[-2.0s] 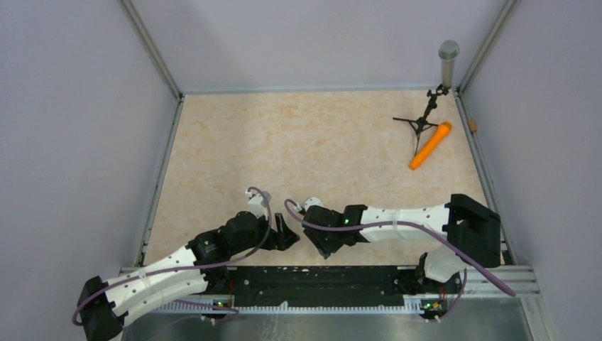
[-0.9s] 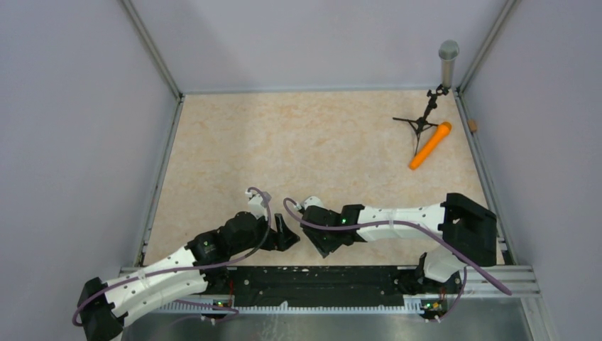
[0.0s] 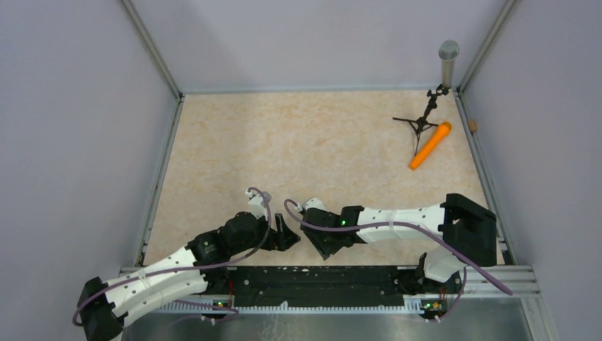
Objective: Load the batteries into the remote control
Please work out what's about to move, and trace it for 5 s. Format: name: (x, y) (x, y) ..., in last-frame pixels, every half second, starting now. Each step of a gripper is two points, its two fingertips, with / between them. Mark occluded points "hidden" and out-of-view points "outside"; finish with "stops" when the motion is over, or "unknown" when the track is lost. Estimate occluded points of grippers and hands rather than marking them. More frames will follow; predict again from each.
robot's left gripper: (282, 235)/(299, 237) (282, 235)/(299, 237) (282, 235)/(299, 237) (282, 235)/(299, 238) (283, 235)/(300, 238) (283, 235)/(301, 237) (282, 235)/(300, 237) (288, 218)/(305, 220) (301, 217)/(314, 220) (304, 223)/(315, 225) (302, 233)/(311, 234)
robot's right gripper: (323, 252)/(332, 244) (323, 250)/(333, 242) (324, 250)/(334, 241) (325, 250)/(334, 241) (324, 249)/(333, 240) (321, 251)/(334, 238) (320, 244)/(336, 231) (333, 241)/(349, 231) (336, 240)/(349, 233) stops

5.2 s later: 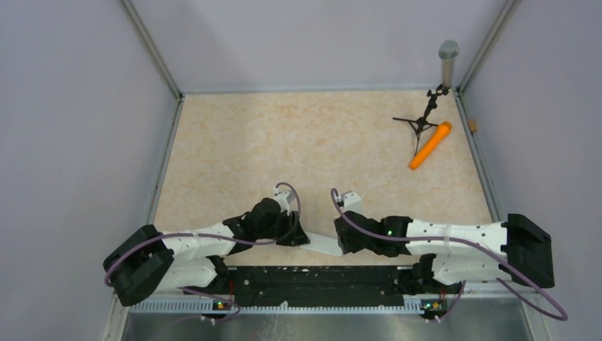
robot's left gripper: (302, 239)/(309, 240) (302, 245)/(308, 245) (304, 248)/(308, 248) (305, 248)/(308, 249) (305, 248)/(308, 249) (305, 248)/(309, 249) (293, 241)/(303, 242) (281, 233)/(297, 235) stops
robot's right gripper: (340, 242)/(348, 238) (340, 243)/(347, 240) (341, 243)/(347, 241) (343, 244)/(348, 243) (343, 245)/(346, 244) (342, 244)/(346, 243) (334, 246)/(351, 236) (325, 249)/(340, 231) (322, 258)/(335, 239) (327, 262)/(339, 245) (329, 257)/(338, 246)

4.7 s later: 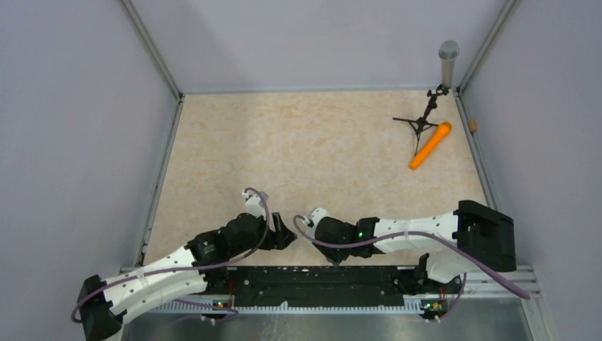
white remote control: (322, 245) (319, 242) (313, 225) (307, 225) (303, 226) (304, 224) (307, 219) (308, 209) (312, 219) (317, 219) (320, 219)
robot's left gripper: (278, 234)/(295, 235) (286, 233)/(302, 234) (297, 223)/(306, 225) (304, 215)/(307, 219) (305, 214)/(305, 219) (306, 215)/(305, 219) (306, 209)/(309, 211) (303, 202)/(314, 201) (308, 213)/(321, 212) (311, 210)/(331, 207) (302, 203)/(324, 202)
robot's right gripper: (330, 257)/(338, 246) (330, 254)/(339, 245) (319, 239)/(329, 232) (309, 239)/(314, 234) (308, 239)/(309, 234) (309, 238)/(310, 235) (318, 231)/(328, 221) (336, 222)/(355, 214) (347, 218)/(369, 212) (348, 218)/(370, 212) (349, 203)/(375, 199)

